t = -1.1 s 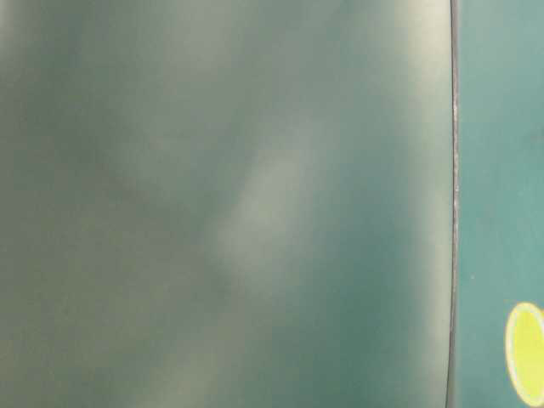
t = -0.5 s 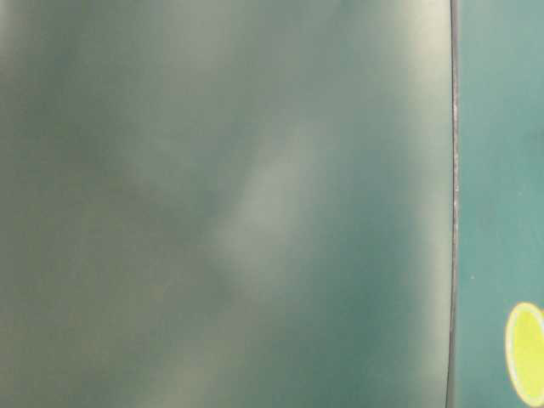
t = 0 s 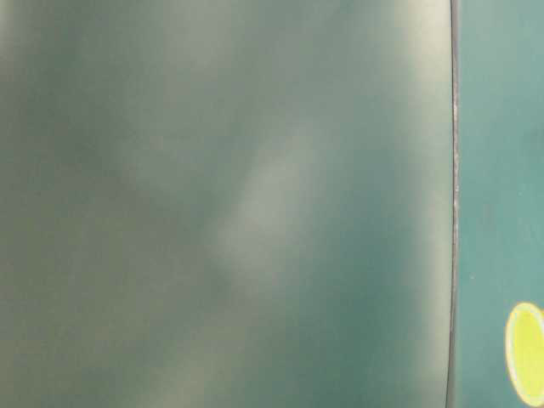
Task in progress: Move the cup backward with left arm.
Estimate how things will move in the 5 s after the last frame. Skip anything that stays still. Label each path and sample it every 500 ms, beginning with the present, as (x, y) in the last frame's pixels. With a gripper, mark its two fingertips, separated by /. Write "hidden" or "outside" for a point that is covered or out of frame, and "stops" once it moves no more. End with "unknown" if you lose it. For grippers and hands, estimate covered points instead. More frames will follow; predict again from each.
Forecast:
yellow-orange plastic cup: (529, 354) (529, 354) (529, 354) (529, 354) (529, 354) (529, 354) (527, 341) (526, 328) (523, 321) (509, 311) (489, 295)
black and white robot gripper: outside outside outside outside outside (541, 367)/(542, 403) (538, 350)/(542, 383) (536, 333)/(542, 362) (531, 326)/(542, 353) (509, 313)/(537, 320) (481, 292)/(513, 283)

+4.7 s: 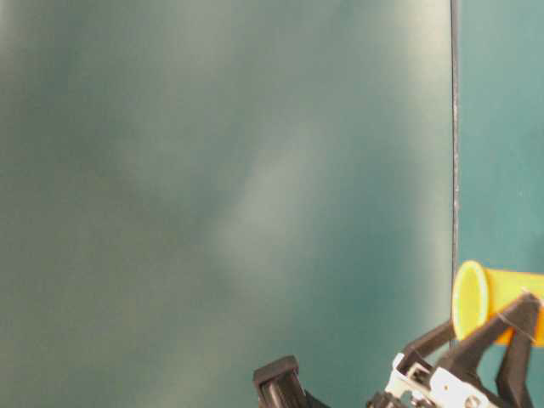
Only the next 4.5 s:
yellow-orange plastic cup: (500, 306) (480, 287) (448, 286) (433, 287) (421, 293) (426, 294) (432, 295) stops
black and white robot gripper: (495, 304)/(532, 297) (470, 283)/(498, 273) (444, 279)/(459, 269) (431, 278)/(443, 269) (422, 283)/(429, 275) (427, 284)/(435, 276) (432, 285)/(440, 278) stops

